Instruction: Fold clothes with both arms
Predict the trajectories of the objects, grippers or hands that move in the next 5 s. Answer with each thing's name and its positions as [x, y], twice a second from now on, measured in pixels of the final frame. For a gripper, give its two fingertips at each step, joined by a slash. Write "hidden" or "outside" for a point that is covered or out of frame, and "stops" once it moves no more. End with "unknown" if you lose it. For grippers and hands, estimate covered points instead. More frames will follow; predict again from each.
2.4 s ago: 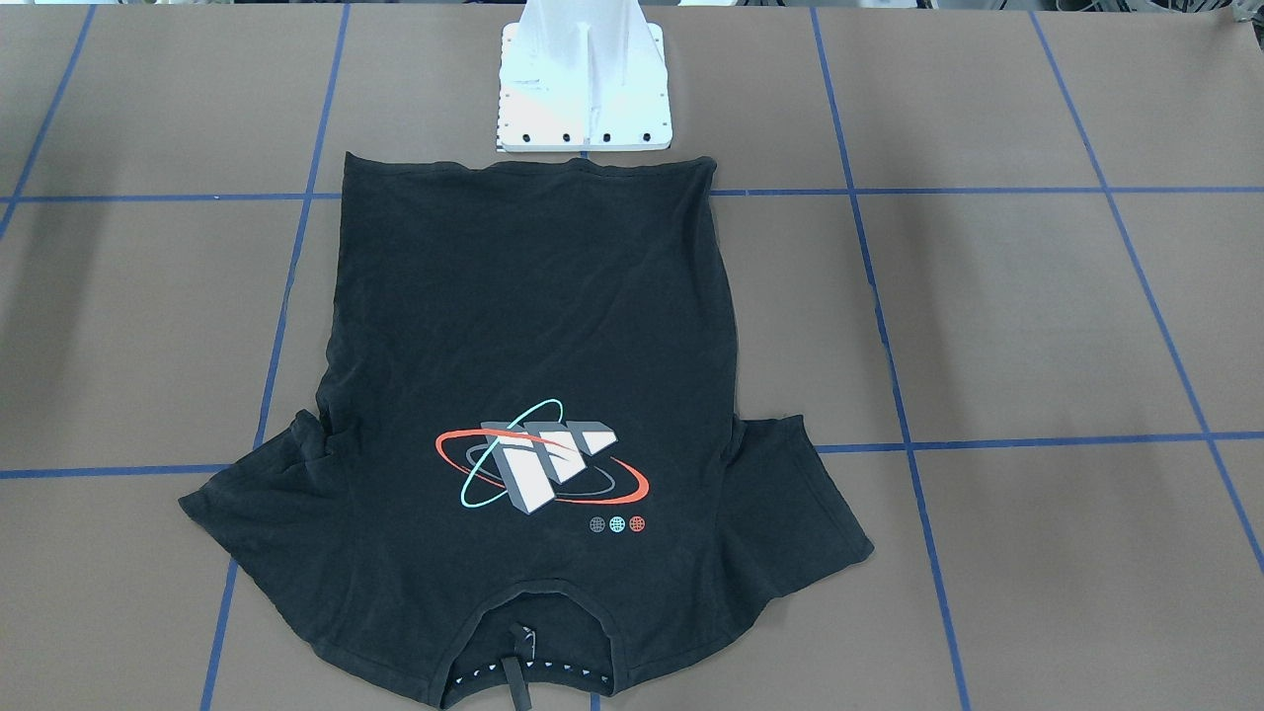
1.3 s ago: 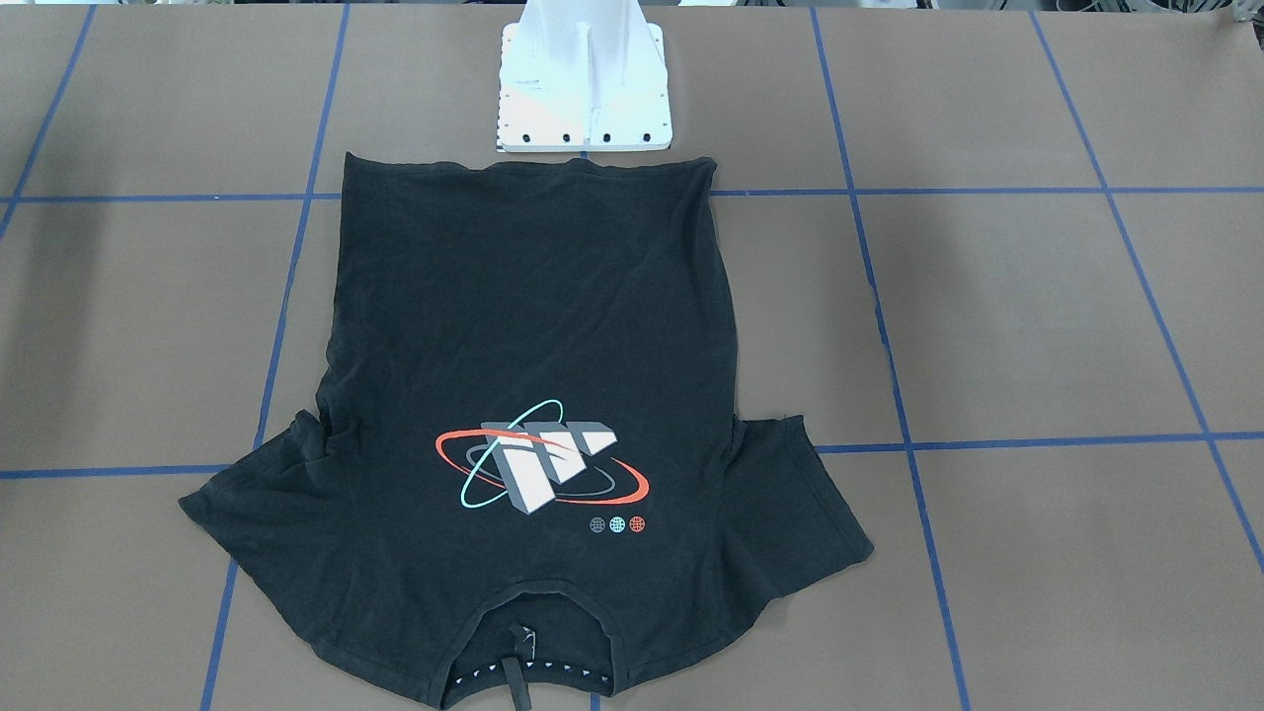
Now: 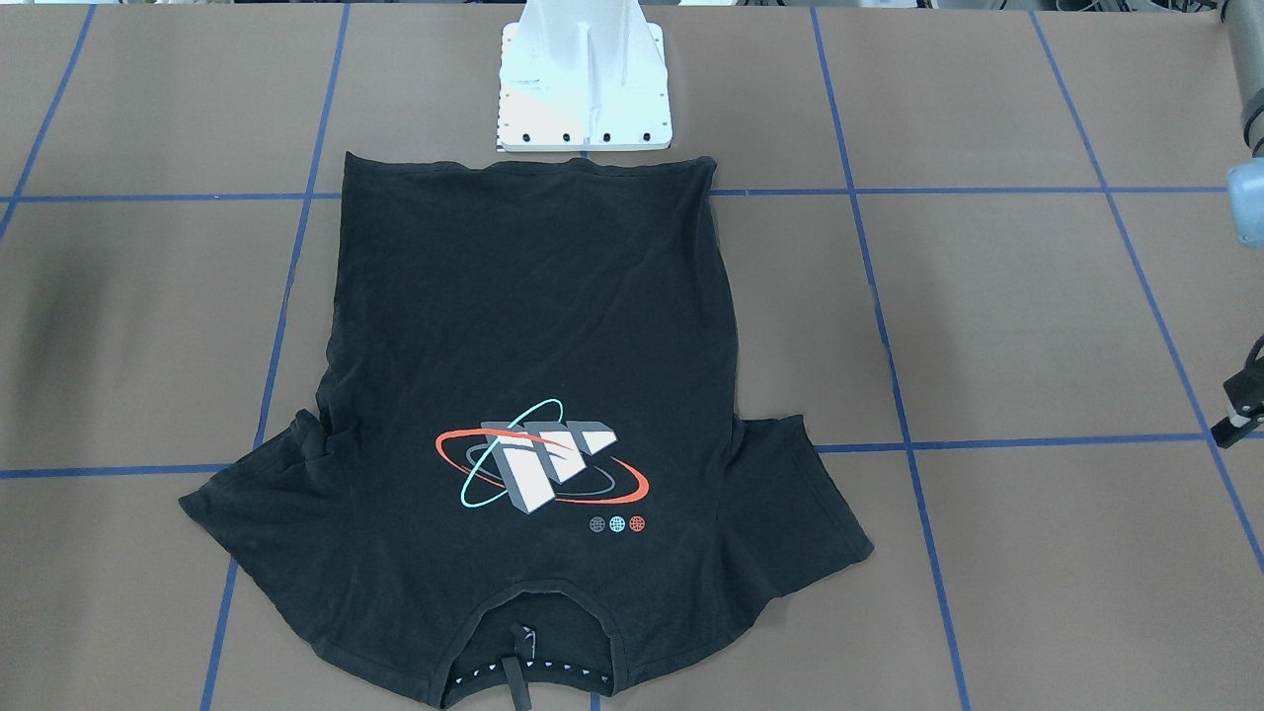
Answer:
robot's left gripper: outside/[1217, 446] outside/[1191, 472] [1257, 501]/[1175, 480] stops
robot's right gripper: outside [72, 489]/outside [182, 512]/[104, 536] [225, 501]/[157, 524] [229, 499]/[167, 521] [233, 499]/[181, 517] [231, 501]/[190, 515] [216, 508]/[212, 509] [232, 507]/[230, 507] [299, 502]/[297, 503] [429, 531]/[427, 531]

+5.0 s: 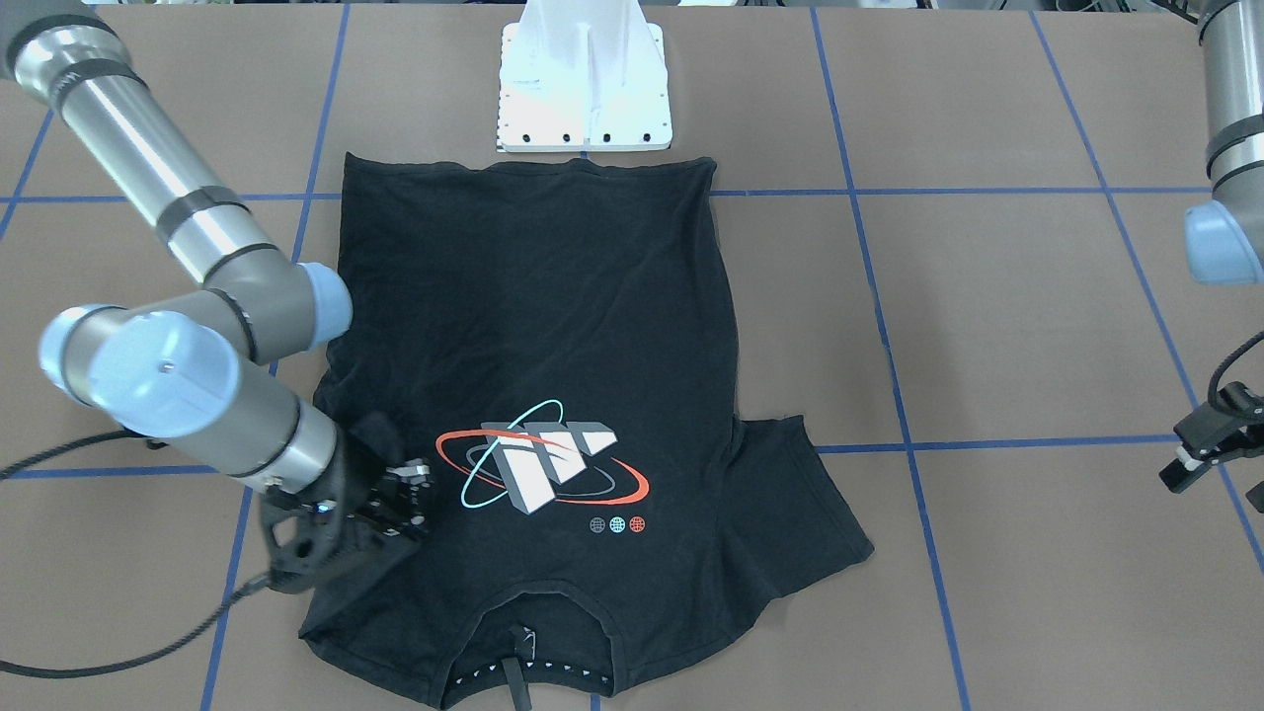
robot's left gripper: [1250, 505]/[1169, 485] [1250, 506]/[1169, 486] [1245, 506]/[1164, 487] [1127, 523]/[1052, 505] [966, 543]/[897, 531] [907, 552]/[845, 543] [894, 556]/[838, 549] [892, 559]/[841, 553] [877, 554]/[834, 549] [870, 552]/[835, 548] [857, 552]/[847, 551]
robot's right gripper: [429, 531]/[428, 531] [476, 550]/[474, 551] [500, 544]/[452, 561] [434, 564]/[351, 586] [374, 561]/[291, 583] stops

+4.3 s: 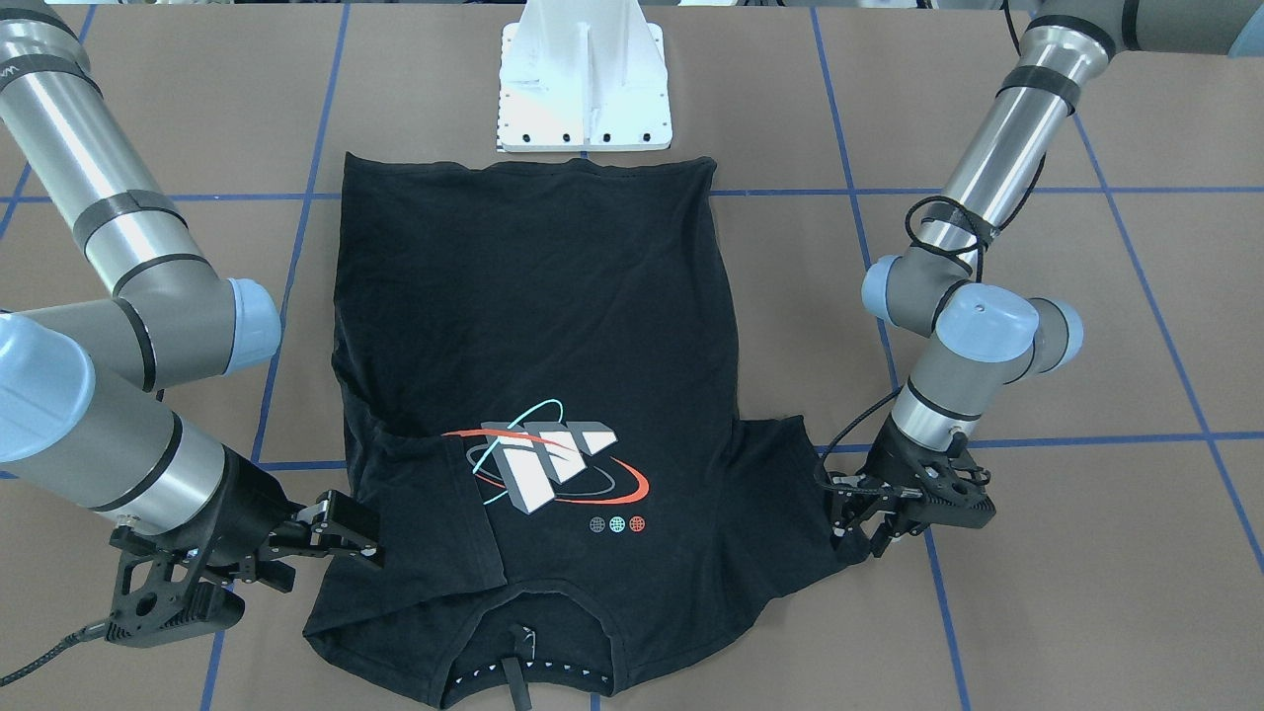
robot's left gripper: [871, 552]/[835, 548] [866, 552]/[840, 549] [851, 551]/[850, 551] [834, 546]/[833, 546] [782, 512]/[782, 512] [663, 477]/[663, 477] [611, 509]/[611, 509] [612, 534]/[612, 535] [598, 542]/[598, 542] [600, 547]/[598, 548] [614, 526]/[552, 526]

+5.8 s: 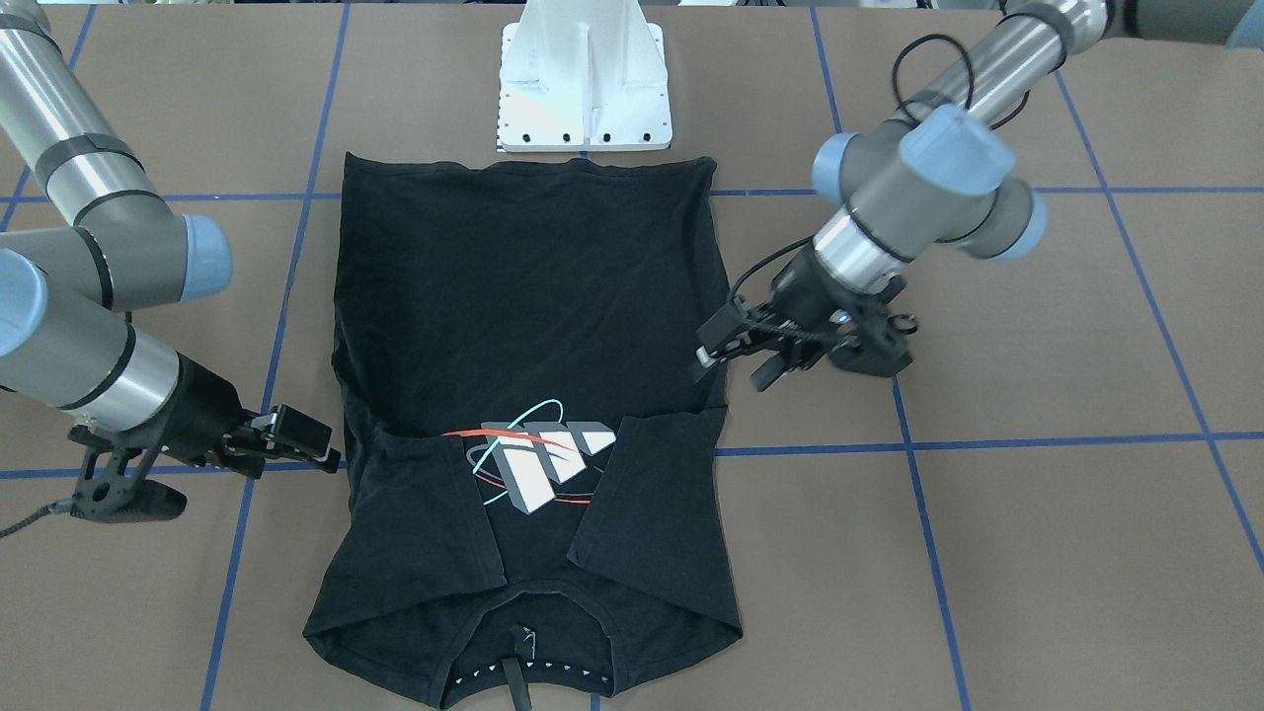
robot's left gripper: [749, 390]/[692, 382] [836, 298]/[784, 283] [843, 290]/[792, 274] [840, 287]/[789, 271] [840, 287]/[789, 270] [838, 287]/[787, 270] [838, 287]/[787, 270] [837, 287]/[786, 270] [837, 287]/[786, 270] [839, 287]/[787, 270] [805, 257]/[755, 239]
robot's right gripper: [338, 468]/[269, 475] [328, 369]/[267, 370] [342, 240]/[286, 245] [381, 191]/[325, 194] [386, 163]/[331, 168] [385, 158]/[329, 162] [383, 164]/[338, 166] [375, 170]/[341, 171] [369, 174]/[341, 174] [358, 172]/[356, 172] [367, 165]/[366, 165]

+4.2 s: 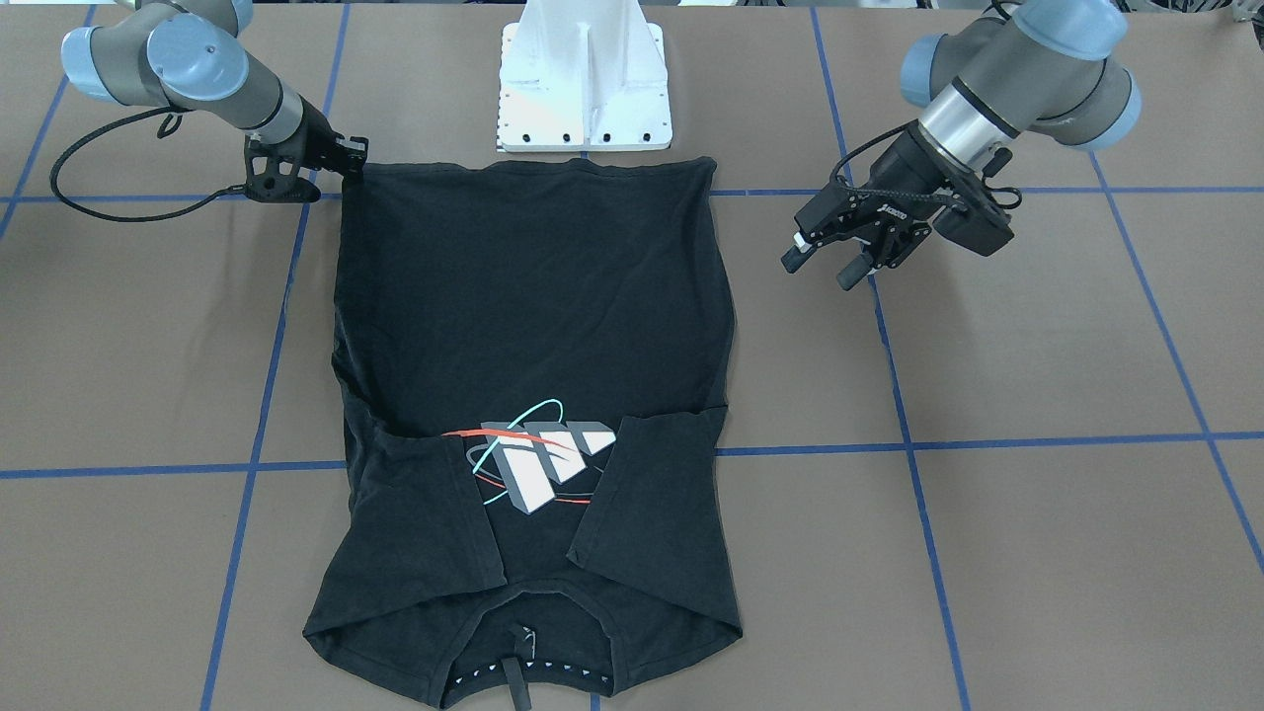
black printed T-shirt: [529, 425] [529, 425] [529, 425] [529, 425] [529, 425] [529, 425] [529, 425] [529, 424] [529, 419] [528, 400] [527, 383]
robot's left gripper: [838, 287]/[787, 270] [835, 285]/[784, 268] [789, 239]/[738, 221] [752, 207]/[703, 189] [729, 187]/[682, 172] [713, 178]/[672, 166] [710, 183]/[674, 173] [691, 178]/[678, 174] [673, 152]/[673, 152] [691, 135]/[690, 135] [724, 130]/[723, 130]
robot's right gripper: [363, 173]/[350, 174] [359, 171]/[357, 172] [372, 159]/[370, 159] [381, 151]/[380, 152] [380, 150]/[378, 151] [384, 150]/[383, 151] [382, 150]/[381, 150] [380, 150]/[379, 151] [378, 147]/[377, 147] [345, 127]/[344, 128] [304, 90]/[303, 90]

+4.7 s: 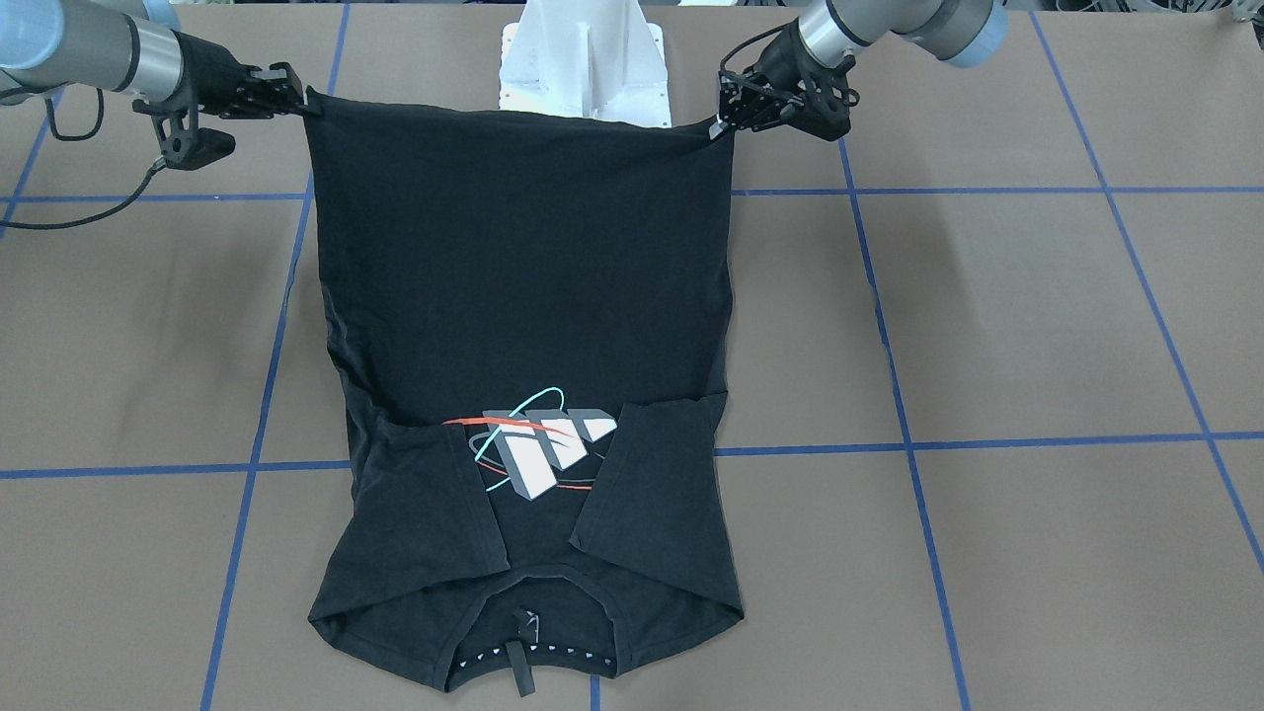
black printed T-shirt: [527, 391] [527, 377] [526, 363] [525, 348] [521, 365] [515, 389] [506, 420] [508, 431] [509, 442] [518, 447] [525, 455]
robot's left gripper: [711, 140]/[710, 140] [724, 109]/[723, 109] [718, 73]/[718, 73] [723, 104]/[723, 103] [715, 144]/[714, 144] [730, 190]/[730, 190] [716, 272]/[715, 272] [716, 342]/[715, 342] [724, 423]/[723, 423] [732, 492]/[731, 492] [743, 524]/[742, 525]
robot's right gripper: [321, 111]/[320, 112] [293, 72]/[292, 73] [284, 69]/[283, 69] [285, 141]/[284, 142] [255, 207]/[254, 208] [218, 263]/[217, 264] [196, 333]/[196, 334] [240, 388]/[239, 388] [259, 425]/[257, 425] [289, 465]/[288, 465] [297, 487]/[296, 486]

